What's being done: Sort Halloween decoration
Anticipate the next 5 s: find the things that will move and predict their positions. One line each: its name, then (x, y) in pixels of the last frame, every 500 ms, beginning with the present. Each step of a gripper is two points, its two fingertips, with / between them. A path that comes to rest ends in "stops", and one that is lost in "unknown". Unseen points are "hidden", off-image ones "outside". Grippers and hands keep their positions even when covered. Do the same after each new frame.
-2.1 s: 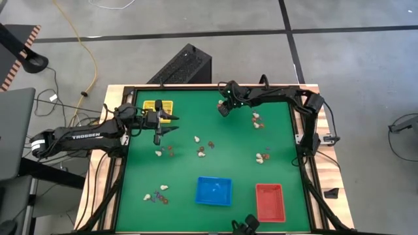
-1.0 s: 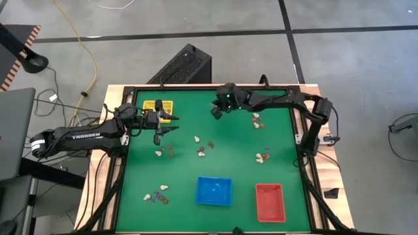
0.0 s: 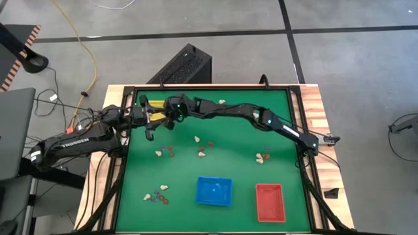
white ghost figurine: (197, 139) (197, 139) (197, 139) (197, 139) (197, 139) (197, 139) (197, 139) (198, 140) (207, 144) (205, 184) (210, 189)
robot's left gripper: (167, 110)/(168, 117) (167, 112)/(169, 119) (170, 114)/(171, 121) (180, 119)/(181, 126) (198, 135)/(197, 141) (203, 140)/(202, 146) (199, 137)/(198, 143) (198, 138)/(198, 141) (211, 144)/(210, 148) (208, 185)/(205, 189) (214, 188)/(211, 192)
robot's right gripper: (162, 111)/(163, 108) (187, 113)/(189, 106) (222, 144)/(219, 137) (237, 142)/(237, 136) (243, 144)/(243, 137) (245, 144)/(244, 137) (244, 144)/(243, 137) (243, 143)/(243, 136) (242, 143)/(242, 136) (237, 142)/(237, 135) (235, 142)/(235, 135)

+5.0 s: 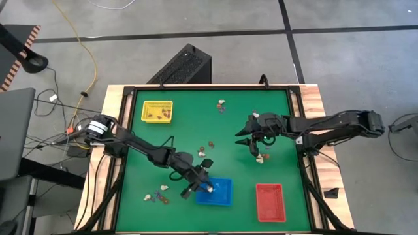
white ghost figurine: (210, 189) (217, 190) stops
orange mini pumpkin: hidden hidden hidden hidden hidden (172, 154) (172, 154) (181, 155) (208, 163) (246, 178) (262, 188)
robot's left gripper: (214, 188)/(211, 192) (213, 185)/(208, 192) (199, 163)/(195, 171) (181, 148)/(182, 156) (178, 152)/(179, 160) (172, 151)/(173, 158) (173, 152)/(174, 157) (181, 156)/(181, 157) (206, 159)/(206, 161) (250, 183)/(249, 184) (266, 191)/(265, 193)
robot's right gripper: (235, 142)/(235, 135) (235, 142)/(236, 136) (233, 140)/(233, 133) (232, 140)/(232, 132) (232, 141)/(232, 134) (231, 141)/(231, 133) (230, 140)/(230, 133) (231, 140)/(230, 133) (233, 139)/(233, 132) (245, 135)/(245, 128) (251, 129)/(253, 123)

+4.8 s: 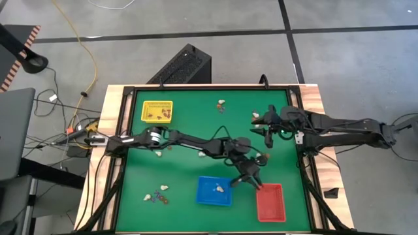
orange mini pumpkin: (261, 187) (265, 189) (269, 190) (273, 191) stops
robot's left gripper: (262, 188)/(261, 189) (267, 194)/(265, 195) (267, 191)/(262, 196) (228, 159)/(225, 163) (201, 134)/(201, 136) (193, 137)/(193, 138) (189, 140)/(189, 141) (184, 133)/(185, 134) (187, 136)/(188, 140) stops
robot's right gripper: (250, 130)/(252, 123) (251, 126)/(253, 120) (252, 125)/(254, 119) (251, 121)/(254, 115) (247, 122)/(250, 115) (241, 135)/(242, 128) (230, 148)/(231, 141) (251, 118)/(256, 114) (254, 115)/(261, 111) (253, 117)/(260, 114) (252, 116)/(254, 114)

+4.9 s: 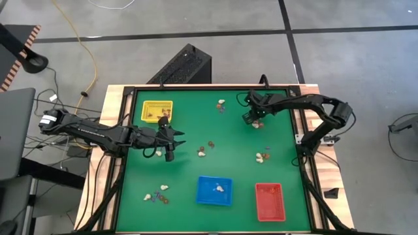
white ghost figurine: hidden hidden hidden hidden (284, 107) (284, 107) (284, 107) (283, 107) (275, 109) (267, 111) (263, 112)
robot's right gripper: (253, 115)/(256, 114) (238, 123)/(238, 123) (261, 121)/(262, 120) (277, 111)/(281, 110) (274, 110)/(282, 107) (281, 107)/(287, 102) (287, 110)/(290, 103) (284, 111)/(287, 105) (285, 111)/(286, 107) (279, 109)/(280, 105) (247, 131)/(248, 127)

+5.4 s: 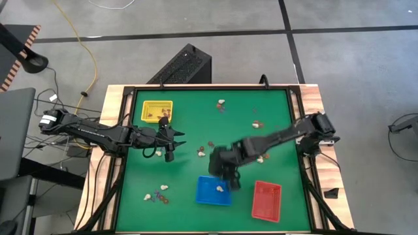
robot's left gripper: (185, 135)/(186, 141) (185, 136)/(186, 143) (183, 137)/(184, 144) (183, 137)/(184, 144) (172, 140)/(173, 146) (171, 189)/(167, 195) (168, 206)/(165, 213) (170, 201)/(167, 208) (170, 198)/(167, 205) stops
robot's right gripper: (218, 180)/(216, 174) (211, 191)/(209, 183) (225, 182)/(222, 173) (210, 155)/(210, 147) (209, 152)/(209, 145) (210, 159)/(210, 151) (207, 159)/(207, 151) (207, 163)/(207, 155) (208, 164)/(207, 156) (209, 163)/(209, 156) (223, 164)/(223, 156)

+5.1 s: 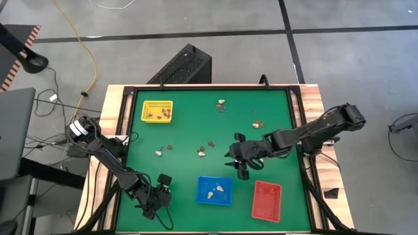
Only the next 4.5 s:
orange mini pumpkin: hidden (201, 198) (221, 196) (243, 194) (264, 191) stops
robot's left gripper: (170, 198)/(169, 202) (202, 197)/(200, 201) (239, 196)/(236, 201) (267, 203)/(265, 207) (268, 196)/(264, 205) (227, 159)/(224, 169) (195, 134)/(197, 145) (181, 140)/(180, 152) (181, 143)/(180, 155) (182, 144)/(180, 156)
robot's right gripper: (226, 166)/(225, 158) (240, 170)/(240, 161) (241, 158)/(242, 149) (248, 150)/(251, 141) (249, 148)/(251, 140) (247, 150)/(249, 142) (249, 158)/(252, 150) (254, 156)/(258, 150) (255, 157)/(259, 151) (258, 156)/(262, 151)

